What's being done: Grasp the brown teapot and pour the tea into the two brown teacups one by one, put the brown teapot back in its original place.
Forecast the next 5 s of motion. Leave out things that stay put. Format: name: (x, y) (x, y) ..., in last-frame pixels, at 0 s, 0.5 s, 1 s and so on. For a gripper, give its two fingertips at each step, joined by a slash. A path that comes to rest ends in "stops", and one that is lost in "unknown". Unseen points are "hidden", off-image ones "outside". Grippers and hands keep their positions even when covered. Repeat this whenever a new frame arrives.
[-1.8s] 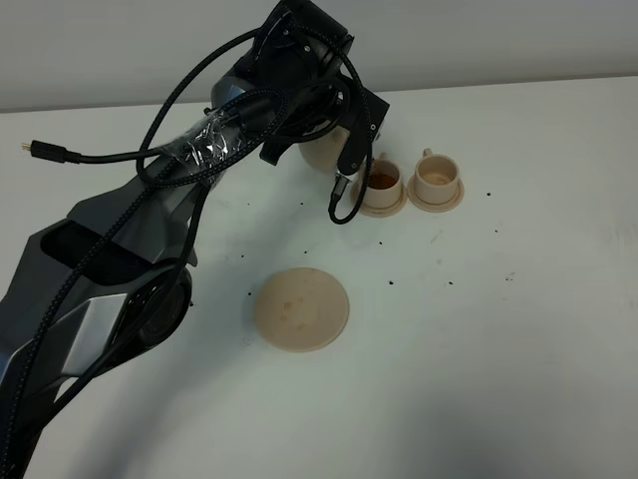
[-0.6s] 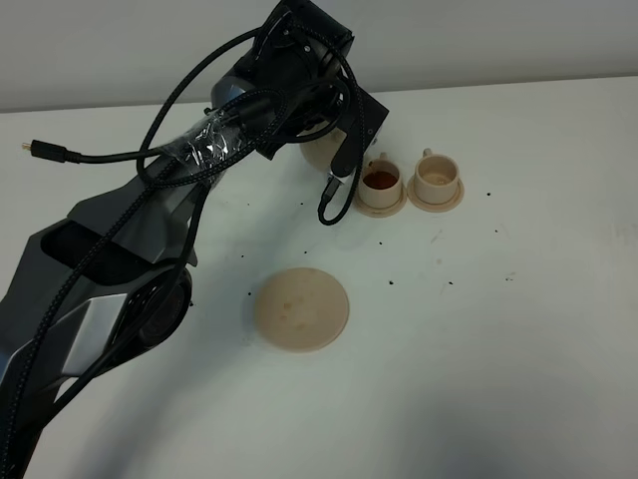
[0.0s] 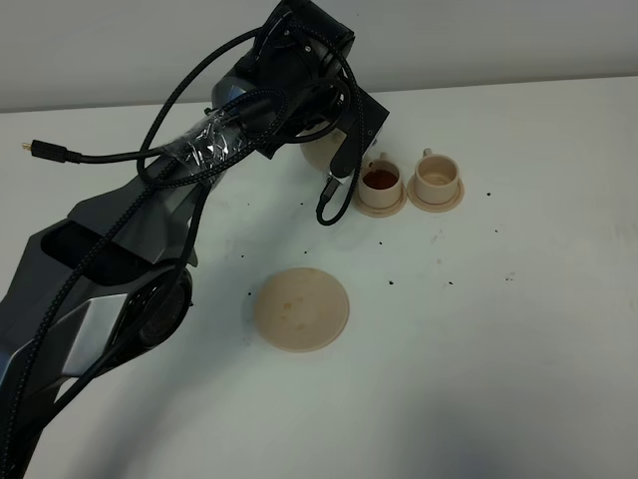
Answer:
brown teapot: (334, 137) (334, 137) (335, 139) (337, 141) (333, 145) (327, 144) (328, 138) (336, 132) (352, 128) (381, 121) (407, 113)
black robot gripper: (305, 123)/(311, 109) (305, 123)/(311, 109) (305, 129)/(311, 115) (306, 137)/(311, 123) (301, 145)/(306, 131) (294, 150)/(295, 135) (297, 153)/(292, 139) (309, 154)/(298, 141) (324, 149)/(314, 136) (348, 138)/(342, 123) (370, 127)/(368, 111)

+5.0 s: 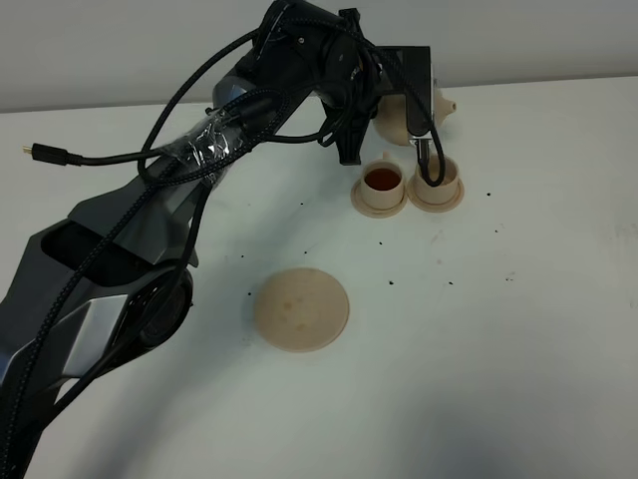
brown teapot: (407, 114) (408, 106) (404, 95) (403, 99) (404, 102) (405, 102) (403, 107) (402, 110) (402, 112) stops
black robot gripper: (370, 128)/(368, 112) (370, 117)/(369, 101) (365, 103)/(365, 87) (365, 100)/(368, 84) (367, 98)/(371, 82) (368, 96)/(373, 80) (369, 96)/(375, 80) (371, 96)/(378, 81) (373, 97)/(381, 82) (376, 97)/(384, 83) (380, 96)/(389, 83)

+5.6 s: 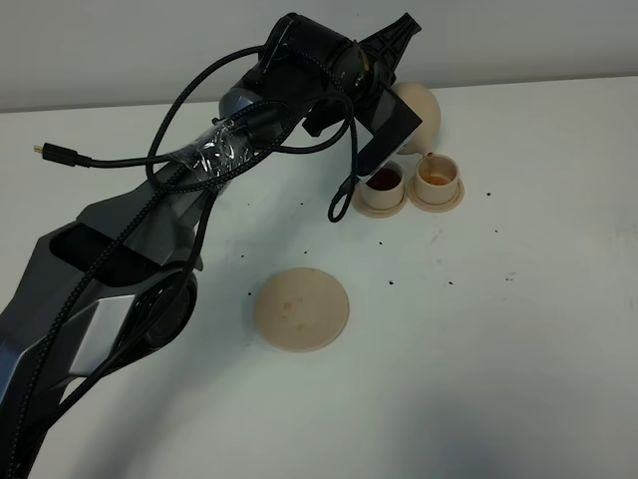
brown teapot: (408, 118) (410, 116) (411, 117) (411, 117) (415, 117) (422, 114) (425, 111) (425, 109) stops
black robot gripper: (386, 96)/(395, 84) (389, 94)/(398, 82) (391, 96)/(400, 84) (391, 95)/(400, 83) (396, 95)/(405, 83) (401, 92)/(410, 80) (404, 89)/(413, 77) (404, 87)/(413, 75) stops

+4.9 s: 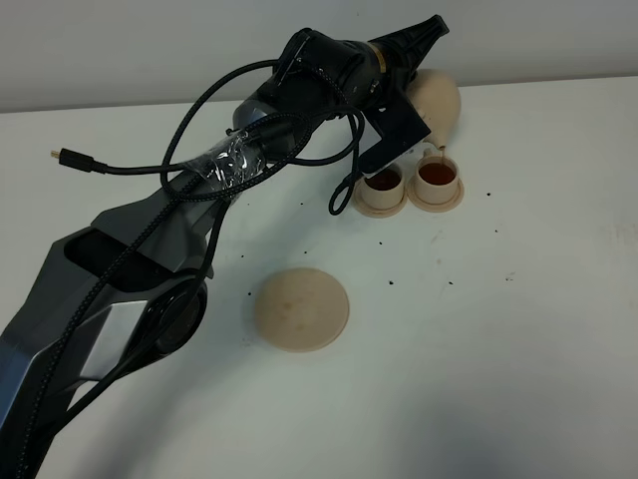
brown teapot: (427, 105) (427, 109) (427, 114) (420, 96) (396, 76) (383, 86) (400, 108) (451, 189) (443, 209) (375, 218) (313, 267)
black robot gripper: (406, 83)/(415, 71) (405, 87)/(414, 75) (403, 92)/(412, 80) (391, 79)/(399, 66) (359, 82)/(361, 66) (349, 112)/(342, 98) (374, 142)/(360, 131) (423, 219)/(408, 209) (414, 234)/(398, 225) (347, 246)/(330, 238) (293, 299)/(275, 291)

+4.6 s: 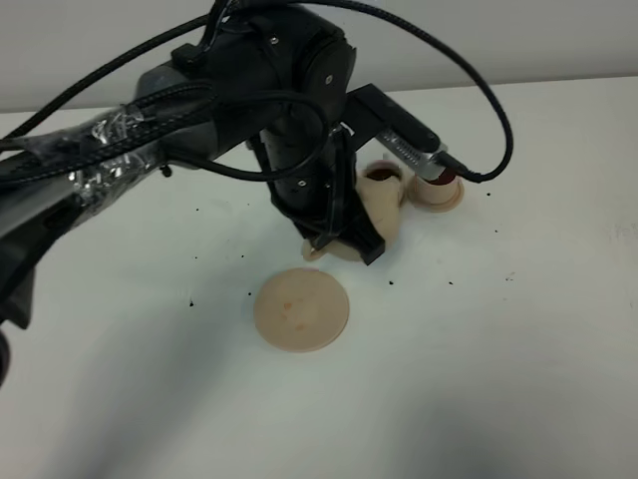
brown teapot: (359, 221) (301, 278) (287, 298) stops
black robot gripper: (332, 249)/(314, 242) (283, 311)/(266, 303) (271, 332)/(254, 324) (273, 335)/(256, 327) (274, 336)/(256, 328) (274, 338)/(256, 331) (279, 339)/(251, 328) (261, 335)/(221, 323) outside outside outside

